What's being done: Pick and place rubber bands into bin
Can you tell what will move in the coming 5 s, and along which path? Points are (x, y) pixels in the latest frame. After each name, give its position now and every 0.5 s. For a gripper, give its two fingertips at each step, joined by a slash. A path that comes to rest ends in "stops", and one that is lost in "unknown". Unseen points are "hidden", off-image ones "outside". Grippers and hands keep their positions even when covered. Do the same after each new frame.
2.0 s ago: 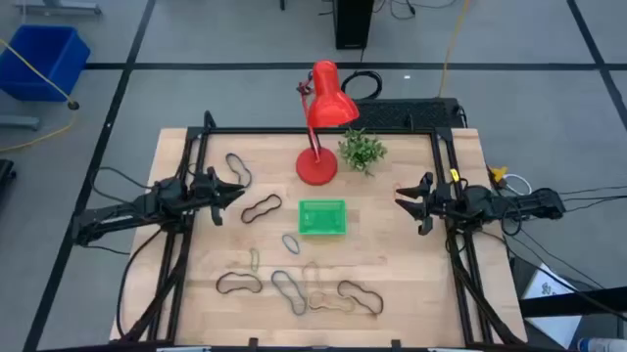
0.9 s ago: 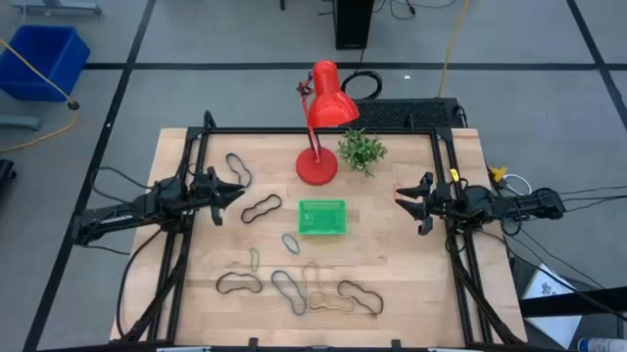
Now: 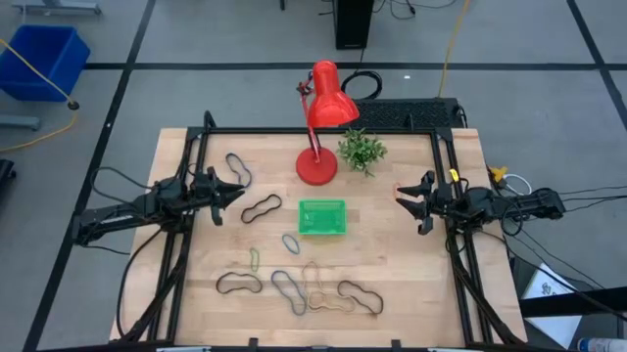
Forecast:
orange rubber band: (397, 193) (397, 193) (397, 193) (397, 193) hidden hidden hidden hidden hidden hidden (358, 184)
robot's right gripper: (395, 202)/(396, 193) (393, 204)/(395, 195) (392, 194)/(395, 186) (380, 190)/(384, 181) (385, 190)/(390, 184) (393, 194)/(400, 189) (389, 193)/(396, 189) (390, 198)/(397, 195) (400, 205)/(401, 205) (384, 200)/(384, 200) (355, 177)/(355, 177)

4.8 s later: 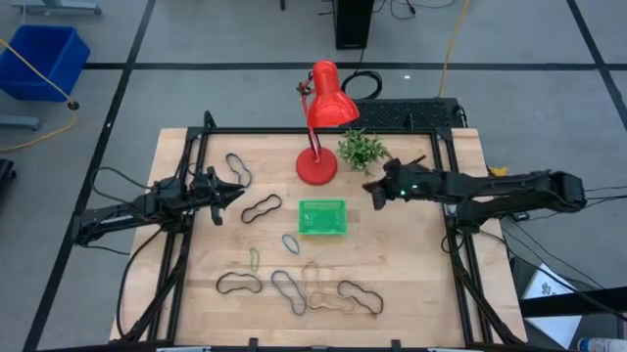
orange rubber band: (364, 184) (348, 184) (336, 199) (324, 214) (320, 222) stops
robot's left gripper: (244, 187)/(245, 192) (244, 187)/(245, 192) (244, 187)/(245, 192) (244, 187)/(245, 192) (244, 187)/(245, 192) (244, 187)/(245, 192) (248, 192)/(248, 197) (254, 192)/(255, 197) (258, 198)/(260, 202) (256, 202)/(258, 207) (256, 204)/(257, 207)
robot's right gripper: (360, 185)/(360, 185) (344, 187)/(344, 187) (323, 214)/(323, 214) (324, 223)/(324, 223) (324, 225)/(325, 224) (324, 224)/(326, 216) (342, 197)/(346, 186) (358, 179)/(364, 169) stops

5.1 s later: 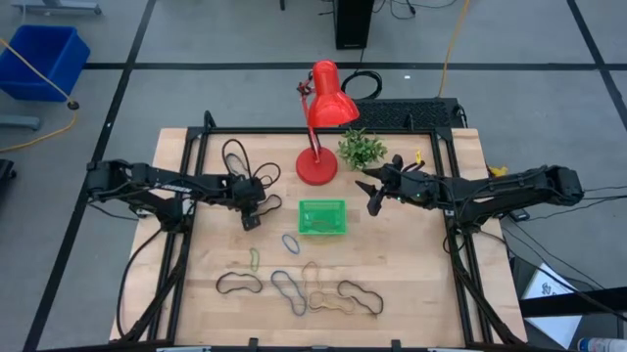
black rubber band: (262, 208) (265, 202) (274, 184) (294, 191) (314, 210) (318, 219) stops
robot's left gripper: (257, 206)/(257, 207) (260, 207)/(260, 207) (276, 183)/(276, 184) (296, 194)/(296, 195) (313, 213)/(313, 213) (315, 219)/(315, 221) (317, 219)/(317, 220) (314, 213)/(314, 220) (290, 190)/(290, 197) (249, 182)/(254, 187) (246, 184)/(252, 189)

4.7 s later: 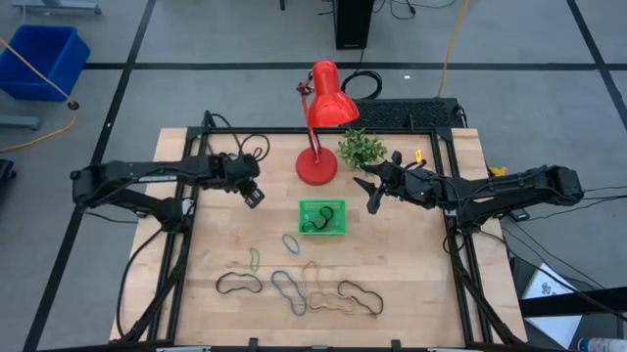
large blue rubber band: (239, 170) hidden hidden hidden hidden (254, 167) (270, 159) (291, 187) (312, 214) (314, 218) (315, 222)
robot's left gripper: (250, 181)/(255, 186) (244, 183)/(250, 187) (248, 184)/(253, 188) (250, 186)/(251, 188) (250, 185)/(250, 185) (258, 168)/(258, 168) (271, 159)/(271, 159) (298, 198)/(298, 199) (315, 219)/(315, 219) (318, 221)/(318, 222) (319, 216)/(320, 219)

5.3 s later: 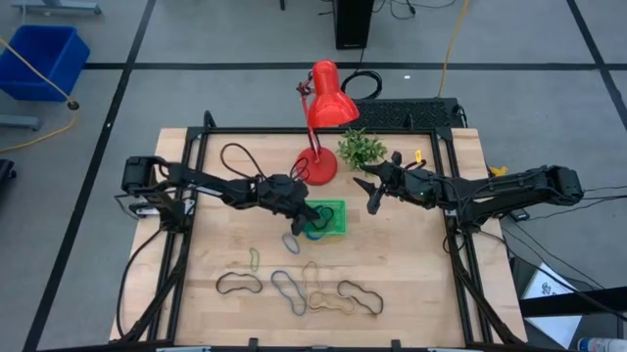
small light blue rubber band: (291, 243) (291, 243) (291, 243) (291, 243) (291, 243) (291, 243) (291, 244) (285, 240) (290, 225) (304, 219) (311, 222)
robot's left gripper: (319, 214)/(319, 217) (315, 202)/(315, 210) (294, 218)/(291, 230) (287, 223)/(285, 234) (289, 229)/(287, 239) (288, 230)/(287, 241) (287, 235)/(287, 238) (285, 239)/(285, 239) (293, 217)/(293, 218) (308, 209)/(308, 209) (314, 212)/(314, 213)

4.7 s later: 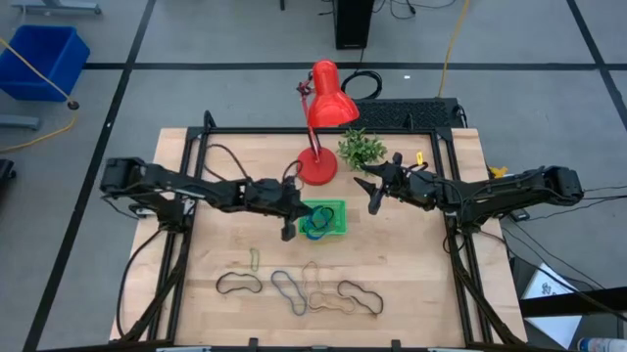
pale yellow rubber band: (303, 246) (303, 246) (303, 246) (303, 246) (303, 246) (303, 246) (303, 246) (303, 246) (303, 246) (303, 246) (305, 233)
robot's left gripper: (314, 212)/(314, 212) (313, 214)/(313, 215) (314, 213)/(315, 215) (314, 207)/(315, 217) (304, 202)/(303, 216) (286, 217)/(286, 232) (292, 227)/(293, 241) (297, 231)/(297, 245) (296, 237)/(297, 242) (295, 240)/(295, 240) (298, 230)/(298, 230)

